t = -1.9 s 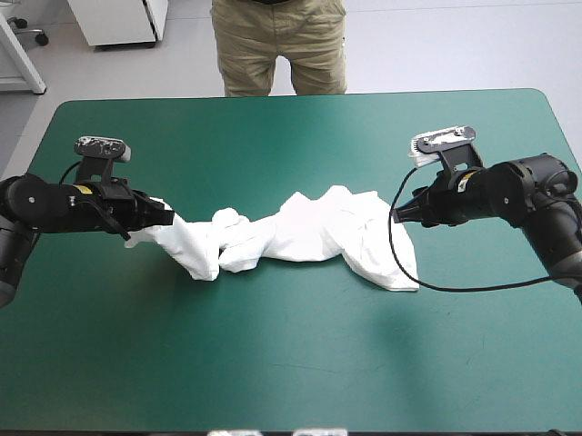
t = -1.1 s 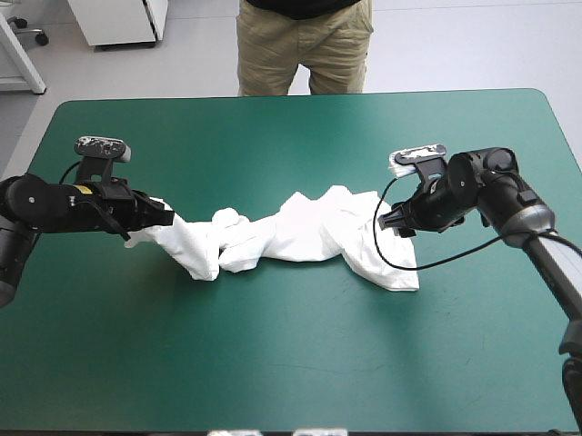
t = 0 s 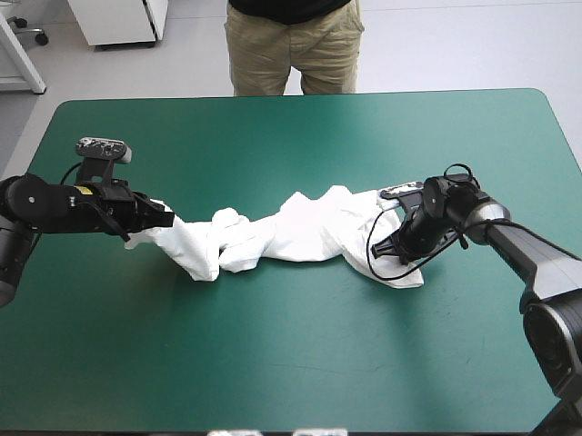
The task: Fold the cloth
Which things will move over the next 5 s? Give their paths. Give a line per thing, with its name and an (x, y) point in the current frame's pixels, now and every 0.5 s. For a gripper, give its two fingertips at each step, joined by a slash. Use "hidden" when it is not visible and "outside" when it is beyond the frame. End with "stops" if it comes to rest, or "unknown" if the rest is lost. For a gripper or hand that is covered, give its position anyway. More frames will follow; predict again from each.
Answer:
white cloth: (292, 236) (276, 211) (284, 163) (295, 272) (300, 275) (304, 262) (309, 249) stops
left gripper: (154, 206)/(154, 211) (124, 134)/(123, 140) (1, 17)/(1, 25) (27, 124)/(27, 133) (71, 157)/(69, 171) (116, 178)/(114, 198) (162, 199)/(158, 225) (138, 206)/(132, 239) (139, 253)/(136, 284) (126, 233)/(128, 260) (129, 227)/(130, 252)
right gripper: (399, 257)/(402, 262) (415, 151)/(417, 157) (531, 24)/(531, 33) (534, 147)/(534, 156) (507, 172)/(508, 186) (476, 183)/(478, 203) (445, 193)/(448, 220) (455, 198)/(459, 229) (464, 214)/(466, 252) (451, 208)/(454, 240) (448, 205)/(452, 237)

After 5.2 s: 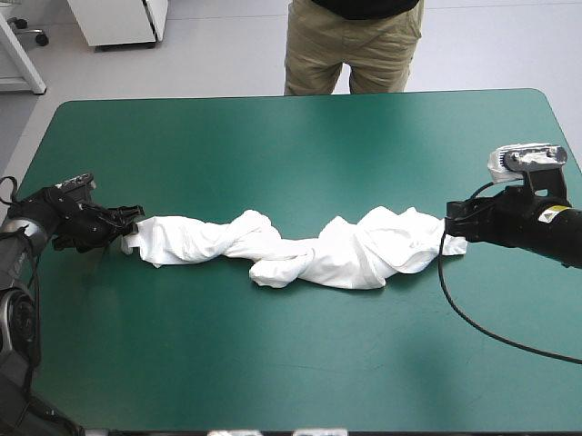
white cloth: (309, 248) (309, 248) (309, 249) (309, 249) (308, 248) (305, 246) (300, 225) (290, 149) (286, 155) (286, 204) (295, 239)
left gripper: (130, 225)/(131, 251) (135, 230)/(135, 235) (138, 235)/(138, 240) (137, 232)/(137, 237) (138, 232)/(138, 237) (132, 219)/(131, 223) (120, 193)/(119, 198) outside outside (29, 113)/(29, 122) (87, 139)/(86, 145)
right gripper: (447, 204)/(452, 236) (451, 205)/(454, 237) (473, 211)/(476, 246) (456, 223)/(458, 251) (448, 229)/(449, 245) (449, 214)/(450, 218) (457, 191)/(458, 196) outside outside (541, 127)/(540, 135) (497, 145)/(497, 153)

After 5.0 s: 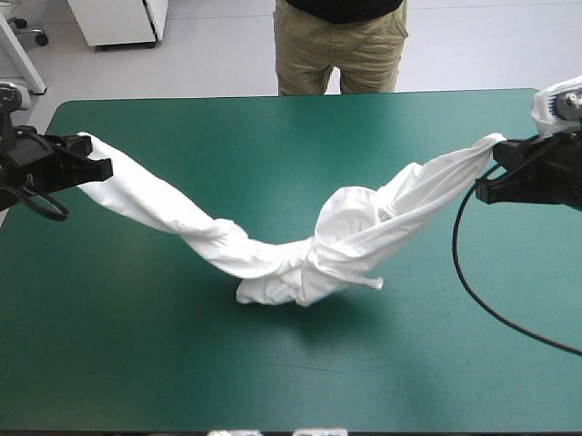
white cloth: (296, 241) (313, 238) (319, 238) stops
left gripper: (90, 140)/(89, 146) (119, 157)/(119, 161) (149, 160)/(145, 178) (157, 154)/(151, 182) (125, 144)/(120, 179) (116, 177)/(113, 208) (138, 194)/(135, 216) (146, 203)/(143, 215) (147, 210)/(146, 214) stops
right gripper: (495, 146)/(495, 154) (466, 144)/(467, 150) (456, 144)/(459, 162) (457, 136)/(461, 165) (465, 129)/(472, 164) (441, 172)/(459, 202) (435, 183)/(462, 214) (434, 183)/(461, 214) (380, 237)/(398, 268) (337, 314)/(357, 341) (331, 321)/(349, 345)

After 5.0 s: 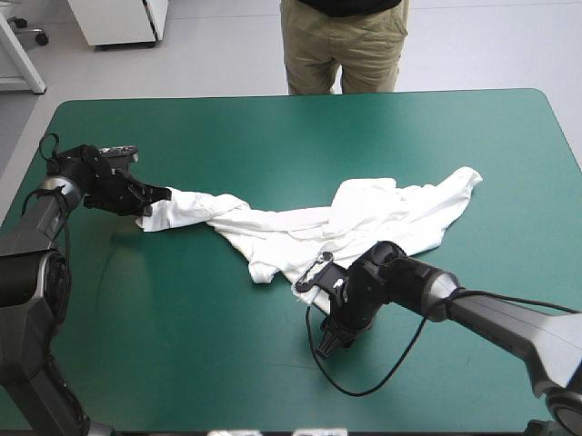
white cloth: (324, 238) (324, 238) (325, 235) (309, 211) (317, 207) (311, 206) (308, 223) (314, 230) (320, 237) (323, 241) (323, 241)
left gripper: (150, 210)/(148, 214) (151, 210)/(149, 214) (152, 210)/(149, 215) (98, 113)/(97, 119) (7, 29)/(5, 38) outside (106, 109)/(105, 114) (139, 119)/(136, 132) (172, 129)/(168, 150) (175, 135)/(171, 164) (147, 139)/(143, 176)
right gripper: (331, 321)/(349, 345) (342, 321)/(346, 326) (343, 297)/(347, 301) (433, 177)/(431, 184) (504, 111)/(501, 122) outside (414, 117)/(416, 124) (417, 116)/(420, 131) (420, 114)/(425, 138) (424, 127)/(431, 159) (428, 156)/(437, 194)

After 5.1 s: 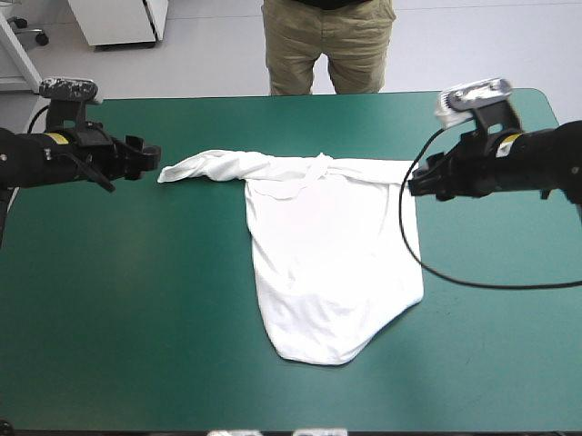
white cloth: (323, 241) (323, 241) (323, 241) (323, 240) (323, 240) (323, 240) (323, 240) (323, 240) (314, 239) (296, 206) (299, 207)
left gripper: (144, 140)/(139, 177) (145, 161)/(139, 196) (145, 161)/(139, 196) (147, 156)/(141, 191) (150, 143)/(147, 177) (161, 137)/(162, 163) (170, 150)/(170, 167) (178, 169)/(176, 176) (163, 151)/(161, 155) (66, 64)/(64, 70) outside
right gripper: (428, 160)/(438, 198) (383, 262)/(399, 293) (393, 284)/(404, 311) (401, 284)/(407, 305) (405, 294)/(407, 299) (405, 294)/(407, 299) (405, 294)/(407, 299) (405, 294)/(407, 299) (399, 277)/(402, 282) (468, 181)/(468, 188) outside

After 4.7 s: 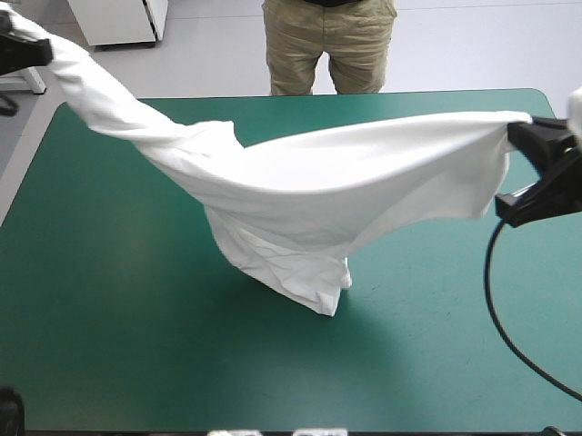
white cloth: (286, 186) (310, 225) (287, 228) (262, 231) (257, 233) stops
left gripper: (11, 15)/(9, 23) outside (3, 65)/(1, 74) (116, 94)/(114, 99) (161, 132)/(157, 137) (175, 133)/(161, 145) (165, 96)/(158, 122) (157, 187)/(151, 219) (157, 268)/(152, 303) (174, 282)/(170, 312) (175, 289)/(172, 308)
right gripper: (509, 127)/(508, 135) outside (538, 57)/(537, 67) (400, 112)/(403, 118) (389, 142)/(392, 147) (394, 130)/(399, 150) (420, 79)/(427, 109) (447, 70)/(453, 104) (464, 72)/(470, 110) (454, 91)/(462, 129) (446, 115)/(453, 151)

